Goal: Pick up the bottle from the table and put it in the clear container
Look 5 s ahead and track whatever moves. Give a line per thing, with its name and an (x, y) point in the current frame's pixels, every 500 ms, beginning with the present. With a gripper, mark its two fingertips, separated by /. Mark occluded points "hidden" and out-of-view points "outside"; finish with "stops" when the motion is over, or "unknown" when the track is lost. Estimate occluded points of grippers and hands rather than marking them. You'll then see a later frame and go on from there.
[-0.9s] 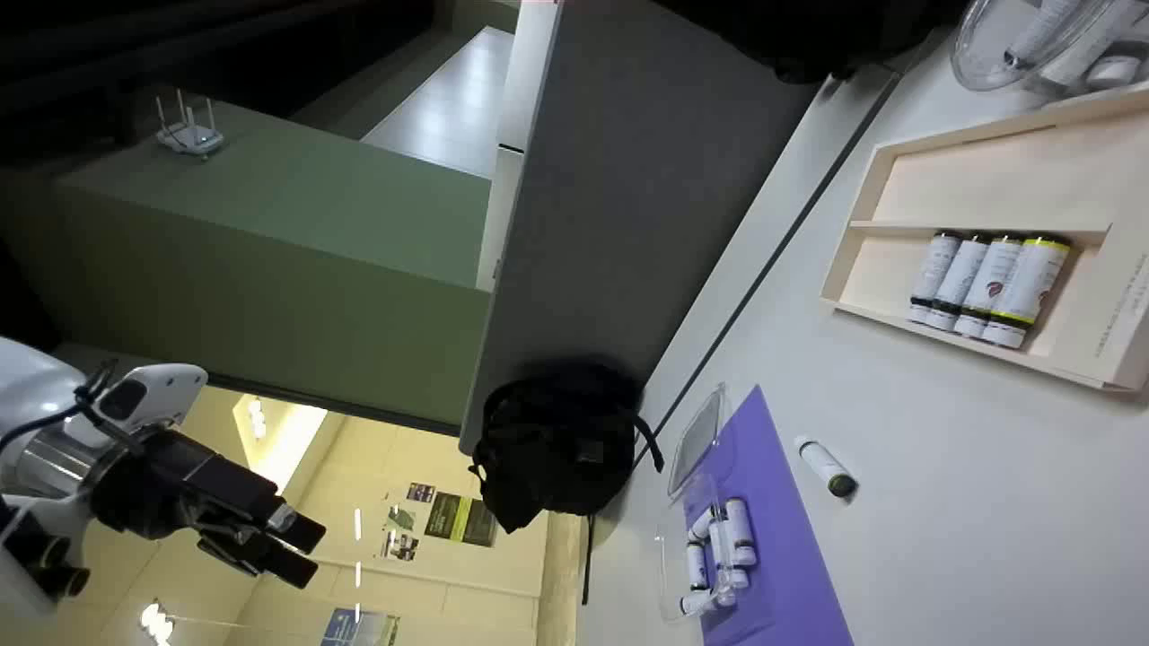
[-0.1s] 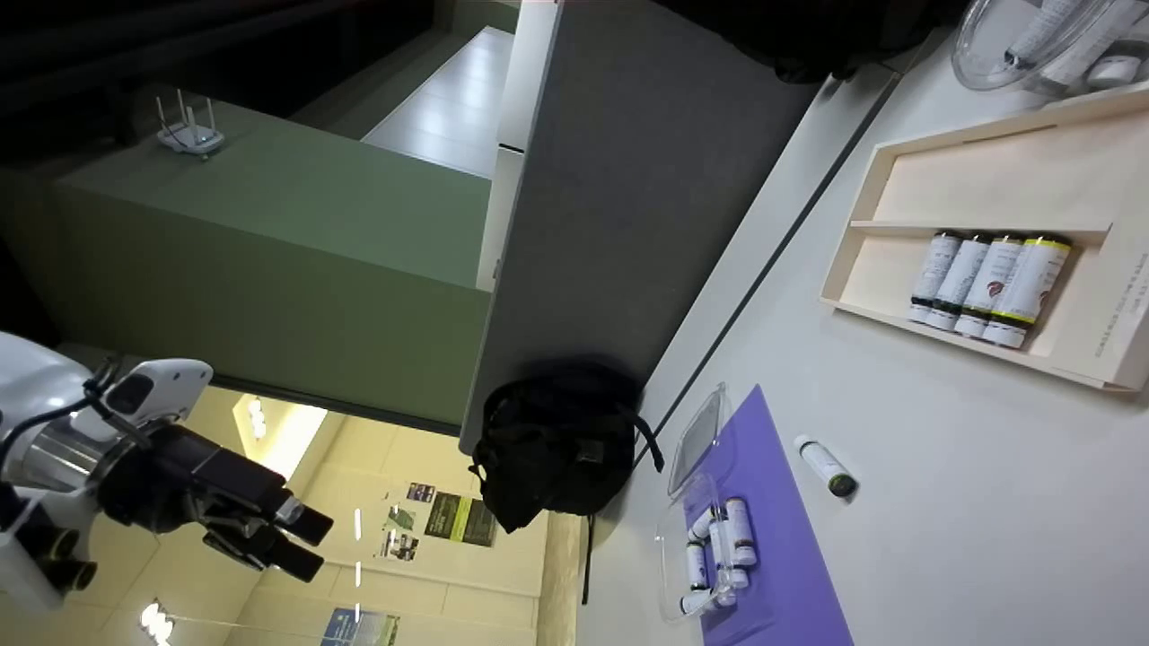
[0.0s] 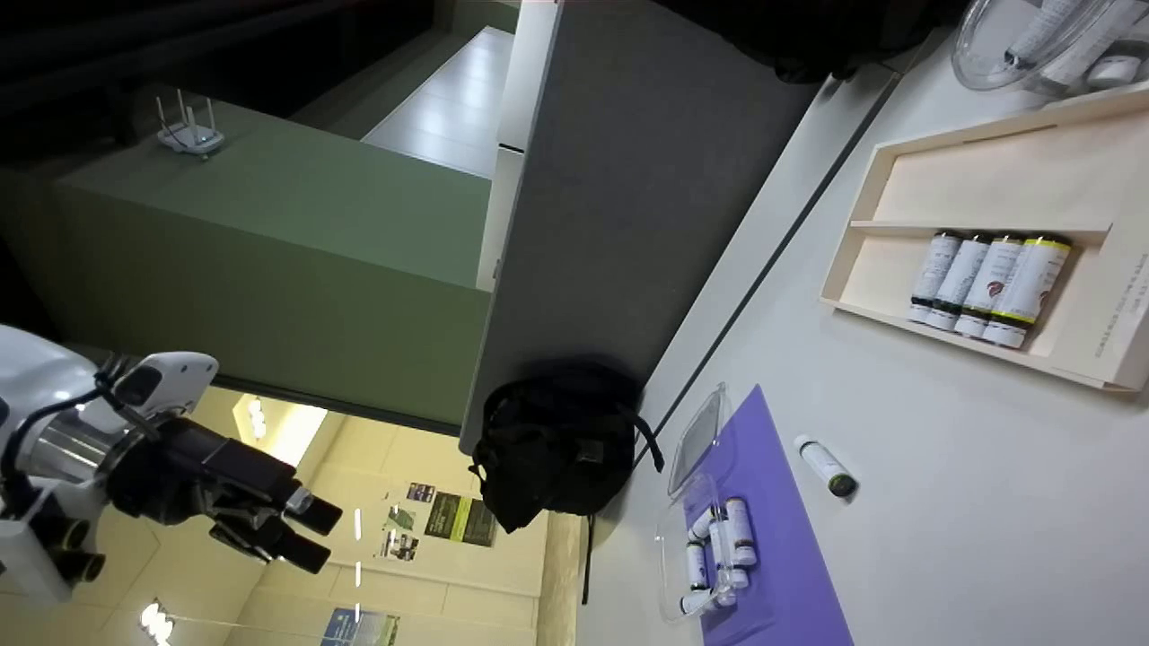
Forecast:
small white bottle with dark green end: (826, 467) (826, 467) (826, 467) (826, 467) (826, 467) (826, 466) (831, 456) (829, 456) (828, 452) (833, 427) (833, 427)
black two-finger gripper: (336, 522)/(325, 558) (479, 409)/(453, 458) (549, 348)/(519, 409) (652, 377)/(613, 440) (755, 406)/(706, 472) (852, 433)/(796, 499) (865, 443)/(837, 481) (860, 448)/(837, 475) (856, 449)/(837, 467) (862, 425)/(840, 443) (862, 425)/(840, 443)

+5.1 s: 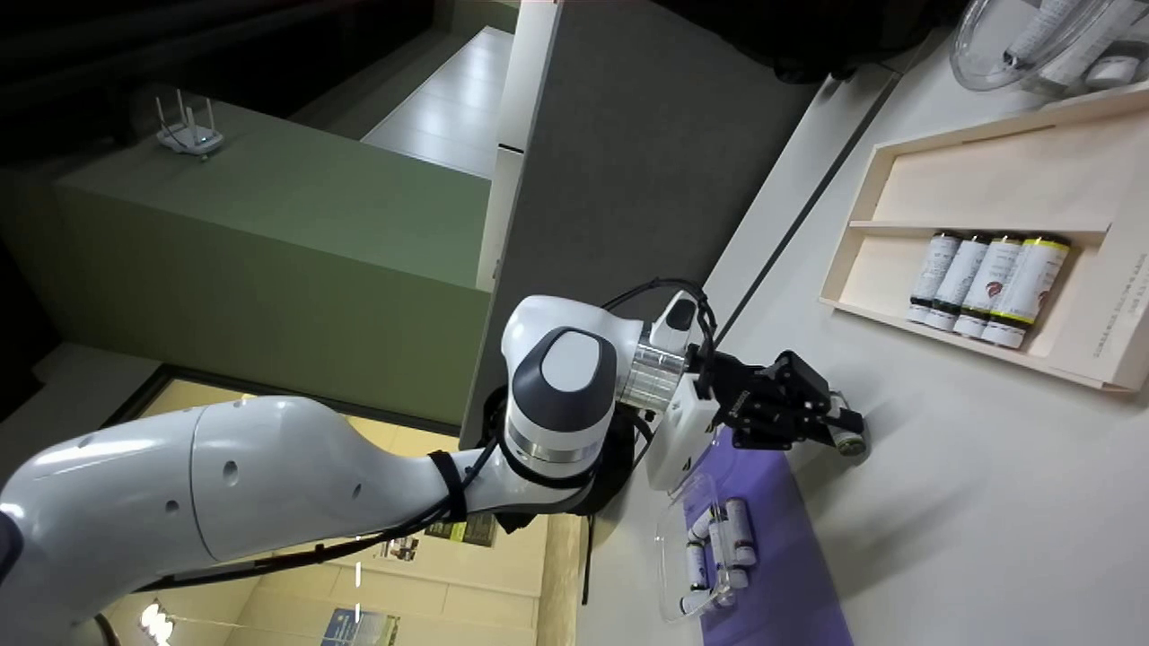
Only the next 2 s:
small white bottle with dark green end: (833, 427) (792, 425) (750, 424) (684, 475) (704, 528)
black two-finger gripper: (862, 425)/(840, 443) (819, 418)/(801, 437) (776, 411)/(761, 431) (705, 461)/(693, 483) (697, 511)/(688, 547)

